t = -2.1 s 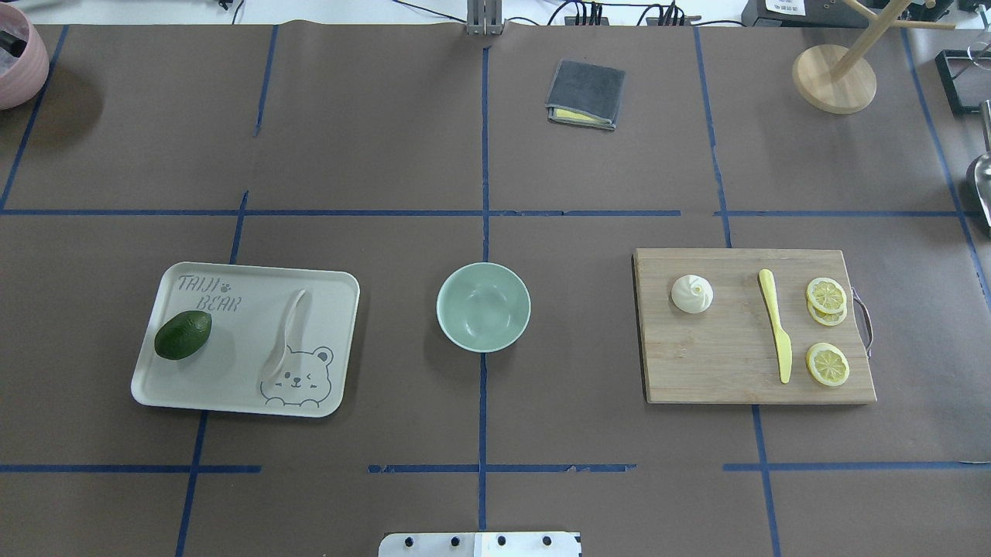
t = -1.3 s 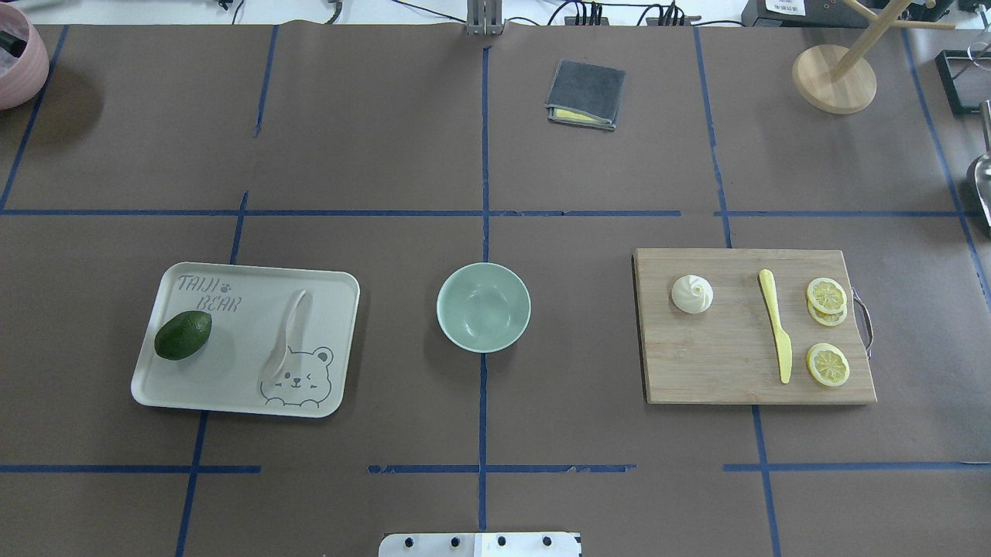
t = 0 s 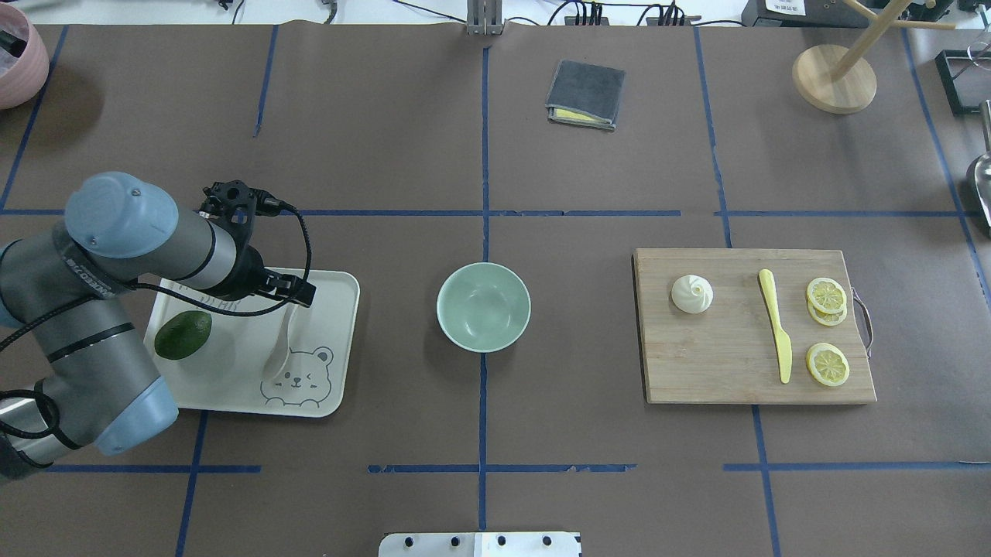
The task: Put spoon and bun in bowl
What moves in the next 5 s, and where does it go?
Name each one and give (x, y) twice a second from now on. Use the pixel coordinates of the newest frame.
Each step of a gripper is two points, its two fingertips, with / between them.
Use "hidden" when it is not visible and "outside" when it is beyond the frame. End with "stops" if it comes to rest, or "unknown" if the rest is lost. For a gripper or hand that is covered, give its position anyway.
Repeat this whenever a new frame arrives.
white ceramic spoon: (283, 339) (283, 339) (283, 339) (304, 334) (361, 321) (439, 303) (493, 291) (486, 292) stops
robot's left gripper: (258, 289)/(309, 301) (272, 292)/(318, 303) (283, 302)/(315, 310) (302, 303)/(313, 306) (388, 271)/(399, 272) (476, 244)/(488, 244) (484, 246)/(497, 246) (423, 236)/(468, 238) (332, 201)/(382, 213) (258, 190)/(307, 208) (253, 188)/(304, 207)
robot's right gripper: outside outside outside outside (981, 240)/outside (978, 241)/outside (970, 240)/outside (890, 245)/(945, 243) (767, 254)/(822, 261) (693, 290)/(748, 294) (674, 297)/(725, 299)

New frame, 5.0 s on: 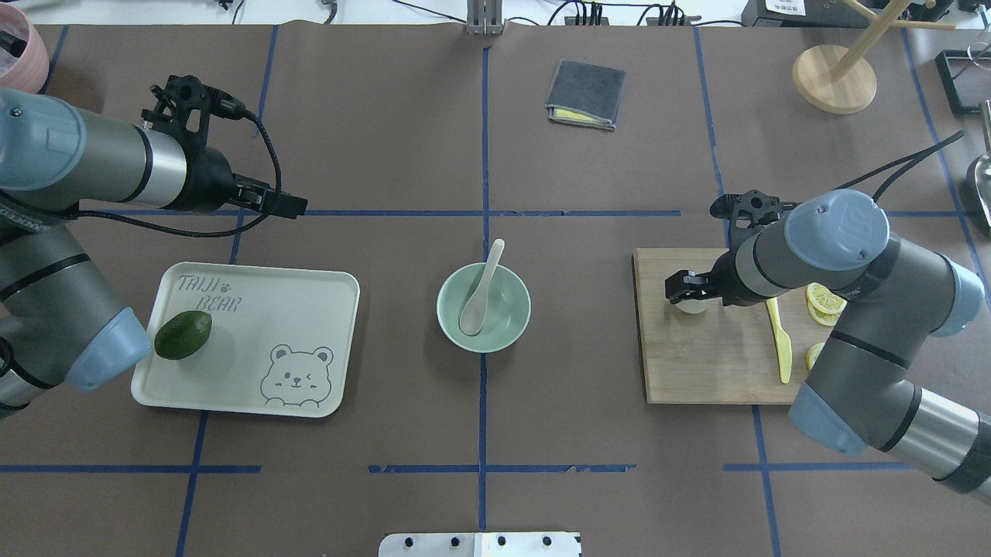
white steamed bun: (692, 294) (687, 291) (635, 289) (553, 289) (526, 303) (503, 318) (492, 320) (499, 305) stops
robot's left gripper: (253, 188)/(304, 207) (252, 187)/(303, 206) (224, 174)/(276, 194) (131, 156)/(183, 184) (108, 152)/(159, 183) (107, 151)/(158, 183) (107, 152)/(158, 183) (77, 156)/(126, 192) outside outside outside
robot's right gripper: (674, 297)/(725, 299) (672, 293)/(703, 294) (640, 275)/(670, 278) (544, 279)/(575, 288) (491, 304)/(522, 314) (476, 300)/(507, 311) (462, 294)/(520, 314) (544, 280)/(603, 300) (757, 222)/(819, 231) (944, 203)/outside outside

